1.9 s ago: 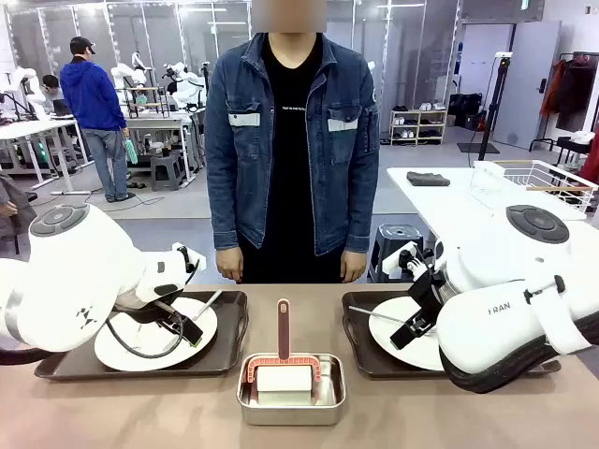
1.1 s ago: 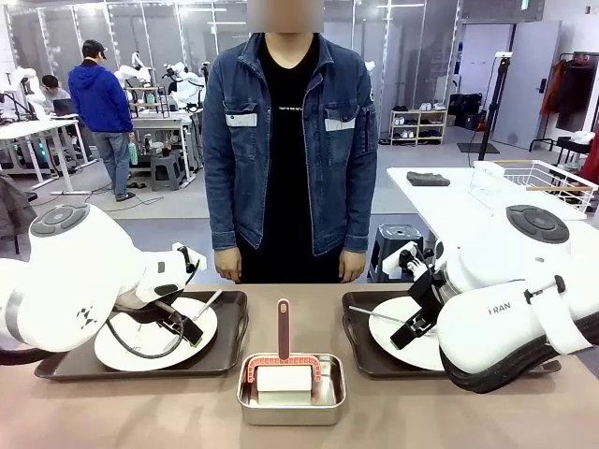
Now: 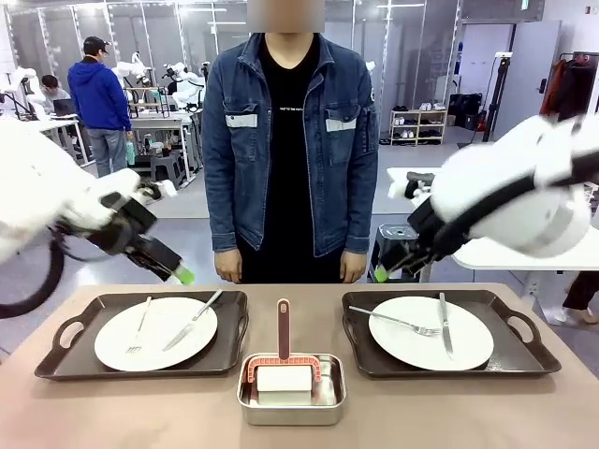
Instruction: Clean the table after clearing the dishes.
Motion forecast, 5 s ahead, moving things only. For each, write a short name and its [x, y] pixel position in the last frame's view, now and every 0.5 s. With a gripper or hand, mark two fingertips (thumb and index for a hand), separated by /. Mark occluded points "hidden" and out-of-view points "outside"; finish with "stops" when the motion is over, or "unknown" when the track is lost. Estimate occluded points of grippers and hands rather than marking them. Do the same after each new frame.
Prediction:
dark brown tray: [444, 334] [444, 334] [444, 334] [444, 334] [444, 334] [444, 334] [444, 334] [426, 317] [409, 265] [428, 223] [443, 206]
white plate: [431, 333] [431, 333] [431, 333] [431, 333] [431, 333] [431, 333] [431, 333] [417, 316] [407, 264] [427, 222] [442, 205]
silver fork: [397, 321] [397, 321] [397, 321] [397, 321] [397, 321] [397, 321] [397, 321] [384, 308] [379, 264] [411, 227] [437, 210]
silver knife: [446, 326] [446, 326] [446, 326] [446, 326] [446, 326] [446, 326] [446, 326] [431, 309] [407, 255] [425, 216] [438, 201]
hand on the left: [239, 277]/[234, 282] [237, 277]/[233, 282] [236, 278]/[232, 283] [232, 279]/[228, 283] [242, 278]/[237, 283] [307, 282]/[301, 291] [343, 291]/[334, 304] [335, 291]/[331, 304] [334, 261]/[337, 270] [385, 232]/[384, 239] [423, 217]/[418, 224]
hand on the right: [341, 275]/[344, 283] [341, 276]/[344, 283] [338, 276]/[342, 283] [334, 275]/[338, 282] [353, 269]/[356, 276] [446, 263]/[456, 270] [483, 290]/[496, 292] [456, 277]/[468, 278] [412, 232]/[422, 230] [399, 200]/[405, 199] [402, 184]/[407, 186]
robot's left gripper: [189, 281]/[170, 276] [109, 252]/[120, 271] [6, 249]/[27, 277] outside outside stops
robot's right gripper: [410, 270]/[379, 276] [431, 251]/[425, 223] [520, 263]/[525, 225] outside outside stops

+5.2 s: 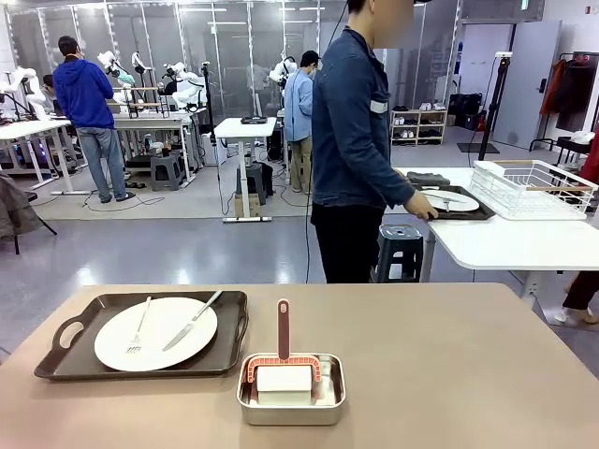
pink lint roller: [284, 361] [284, 361] [284, 361] [284, 361] [284, 361] [284, 361] [284, 361] [284, 361] [284, 361] [284, 361] [292, 349]
robot's right gripper: outside [481, 223]/[469, 209] [370, 262]/[352, 277] [344, 297]/[326, 315] [345, 293]/[328, 310] [318, 299]/[306, 320] [294, 301]/[285, 320] [287, 308]/[280, 326] [285, 316]/[280, 330] [283, 326]/[281, 333] [284, 331]/[284, 332]

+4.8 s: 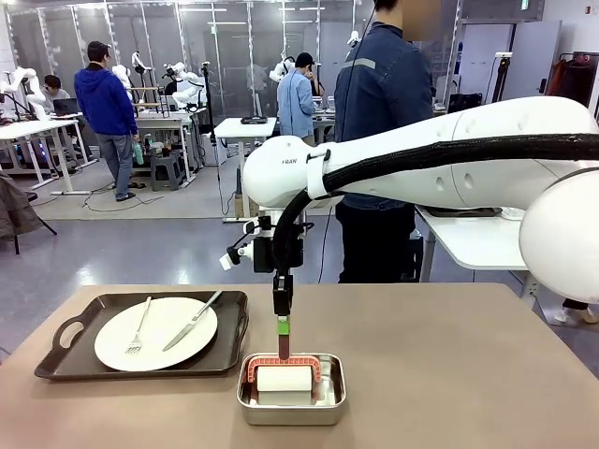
pink lint roller: [284, 361] [306, 331] [328, 301] [353, 280] [381, 288] [379, 282] [389, 294] [382, 316] [380, 333] [399, 335] [452, 334]
silver knife: hidden hidden hidden [456, 199] hidden hidden [448, 147] [457, 141] [469, 139] [495, 153] hidden
dark grey cloth: hidden hidden hidden hidden hidden hidden [439, 141] [436, 143] [431, 147] [421, 165] [421, 176]
hand on the left: outside outside outside [441, 201]/[447, 205] outside outside [447, 151]/[444, 159] [456, 146]/[453, 154] [469, 142]/[467, 149] [503, 137]/[500, 146] [483, 169]/[478, 178]
robot's right gripper: [284, 330]/[283, 333] [284, 327]/[283, 331] [298, 276]/[295, 280] [374, 248]/[367, 249] [400, 263]/[393, 262] [401, 254]/[393, 252] [412, 281]/[405, 276] [406, 300]/[399, 294] [402, 323]/[397, 317] [427, 326]/[421, 320] [477, 324]/[470, 319]

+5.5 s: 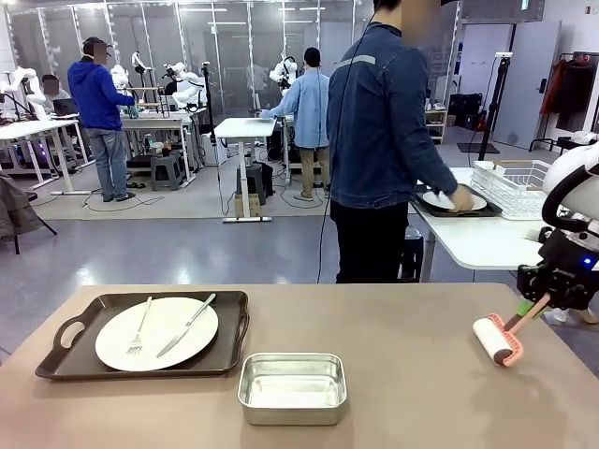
pink lint roller: [505, 333] [510, 332] [512, 331] [512, 331] [517, 326] [527, 317] [537, 307] [541, 302] [541, 302] [539, 296] [493, 247]
white plate: [453, 199] [451, 185] [452, 178] [450, 175] [445, 169] [447, 171] [450, 173] [462, 168] [536, 144] [548, 160] [550, 169]
dark grey cloth: [420, 188] [441, 168] [449, 159] [449, 163] [457, 158] [454, 158] [451, 158] [443, 169] [436, 174] hidden hidden
hand on the left: [463, 201]/[456, 210] [453, 179]/[448, 188] [452, 169]/[448, 177] [455, 169]/[451, 176] [449, 163]/[447, 171] [451, 165]/[447, 173] [452, 167]/[448, 175] [470, 161]/[468, 170] [541, 134]/[537, 145] [558, 136]/[558, 146] [559, 155]/[551, 169]
robot's right gripper: [530, 316]/[521, 313] [534, 315]/[525, 312] [534, 315]/[525, 312] [534, 313]/[525, 310] [540, 305]/[530, 302] [557, 278]/[547, 277] [559, 277]/[549, 276] [559, 278]/[549, 277] [559, 277]/[549, 276] [558, 276]/[548, 275] [507, 215]/[500, 219]

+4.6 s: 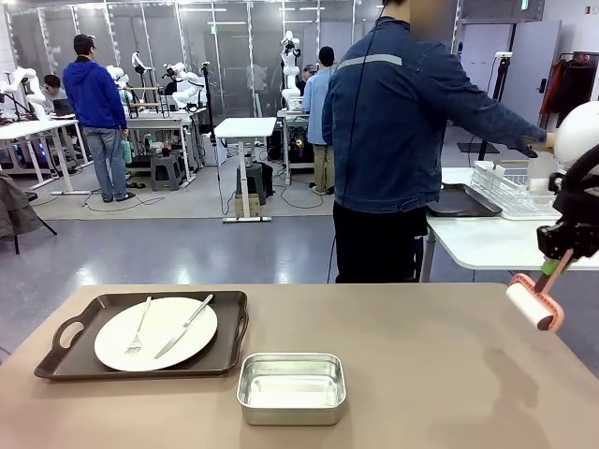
pink lint roller: [539, 295] [482, 235] [408, 268] [333, 300] [317, 308] [306, 322] [290, 347] [288, 358] [291, 359] stops
hand on the left: [558, 138]/[560, 148] [560, 159]/[549, 174] [474, 195]/[472, 205] [389, 231]/[395, 237] [374, 236]/[382, 241] [380, 232]/[388, 236] [376, 229]/[385, 233] [312, 224]/[317, 229] [239, 221]/[236, 227] [233, 238]/[229, 244] [232, 259]/[229, 266]
hand on the right: outside outside outside outside outside [417, 173]/[427, 171] [421, 169]/[431, 166] outside [365, 213]/[370, 216] [338, 243]/[341, 250] [335, 268]/[339, 275]
robot's right gripper: [554, 269]/[545, 269] [486, 208]/[480, 213] [378, 233]/[376, 239] [317, 278]/[317, 285] [326, 273]/[326, 279] [304, 290]/[304, 296] [288, 316]/[287, 322] [286, 329]/[284, 334] [292, 329]/[291, 334] [293, 323]/[292, 334] [293, 306]/[292, 324]

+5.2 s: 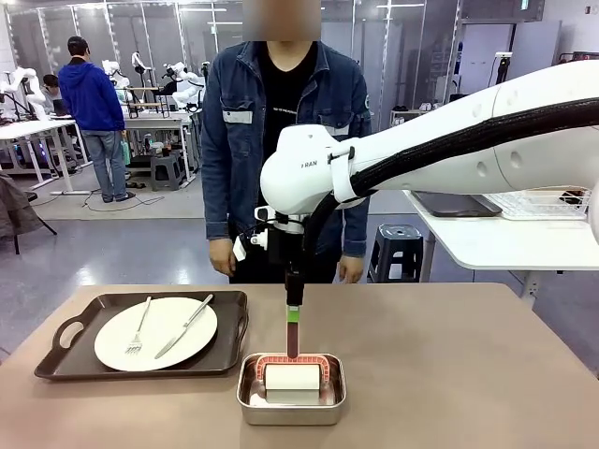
dark brown tray: [150, 335] [150, 335] [150, 335] [150, 335] [150, 335] [150, 335] [150, 335] [150, 335] [150, 335] [209, 308] [268, 281]
white plate: [155, 334] [155, 334] [155, 334] [155, 334] [155, 334] [155, 334] [155, 334] [155, 334] [155, 334] [213, 306] [271, 278]
silver fork: [139, 327] [139, 327] [139, 327] [139, 327] [139, 327] [139, 327] [139, 327] [139, 327] [139, 327] [197, 302] [255, 277]
silver knife: [184, 327] [184, 327] [184, 327] [184, 327] [184, 327] [184, 327] [184, 327] [184, 327] [184, 327] [232, 302] [280, 276]
hand on the left: [234, 268]/[230, 276] [224, 273]/[220, 280] [214, 277]/[210, 284] [209, 281]/[204, 287] [219, 280]/[215, 286] [228, 279]/[223, 285] [205, 275]/[201, 282] [175, 270]/[170, 278] [145, 265]/[140, 274] [183, 262]/[177, 272] [220, 259]/[214, 270]
hand on the right: [341, 277]/[345, 283] [331, 277]/[336, 283] [322, 278]/[327, 284] [317, 278]/[322, 284] [326, 279]/[331, 285] [334, 279]/[339, 285] [319, 276]/[323, 283] [299, 273]/[302, 281] [278, 269]/[280, 279] [298, 254]/[304, 260] [319, 239]/[327, 242]
robot's right gripper: [293, 299]/[292, 320] [293, 297]/[292, 318] [293, 297]/[292, 318] [293, 297]/[292, 318] [287, 284]/[282, 299] [336, 225]/[335, 206] [473, 245]/[487, 211] [586, 301]/outside outside outside outside

